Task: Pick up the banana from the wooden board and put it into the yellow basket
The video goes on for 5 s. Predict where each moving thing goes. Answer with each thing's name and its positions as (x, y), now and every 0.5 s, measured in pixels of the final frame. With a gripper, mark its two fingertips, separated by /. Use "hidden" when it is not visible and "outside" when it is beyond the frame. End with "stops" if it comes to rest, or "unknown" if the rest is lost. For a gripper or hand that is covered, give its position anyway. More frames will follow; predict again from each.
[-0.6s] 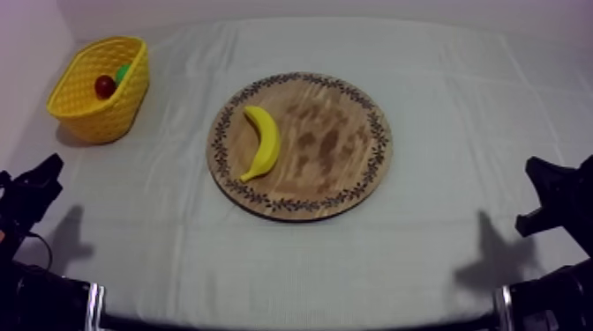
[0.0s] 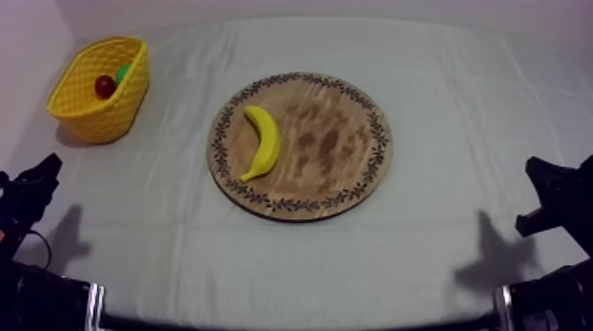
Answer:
yellow banana: (266, 142) (266, 142) (266, 142) (266, 142) (266, 142) (266, 142) (266, 142) (266, 142) (266, 142) (261, 132) (216, 92)
robot's left gripper: (57, 161)/(57, 161) (59, 158)/(59, 158) (53, 106)/(53, 106) (92, 44)/(92, 44) (176, 49)/(176, 49) (211, 80)/(230, 81) (209, 96)/(268, 101) (228, 126)/(284, 136) (246, 140)/(284, 148) (251, 145)/(273, 149) (221, 89)/(246, 90)

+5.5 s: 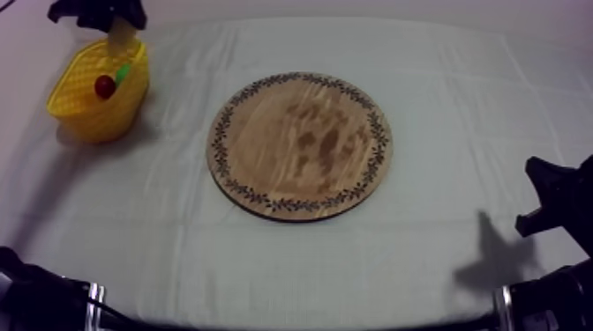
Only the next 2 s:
yellow banana: (121, 28) (74, 31) (90, 90) (95, 93) (98, 93)
dark red round fruit: (105, 87) (105, 87) (109, 82) (112, 76) (111, 76)
robot's left gripper: (114, 30)/(139, 26) (67, 34)/(89, 30) (49, 42)/(95, 31) (48, 34)/(71, 27) (29, 74)/(32, 73)

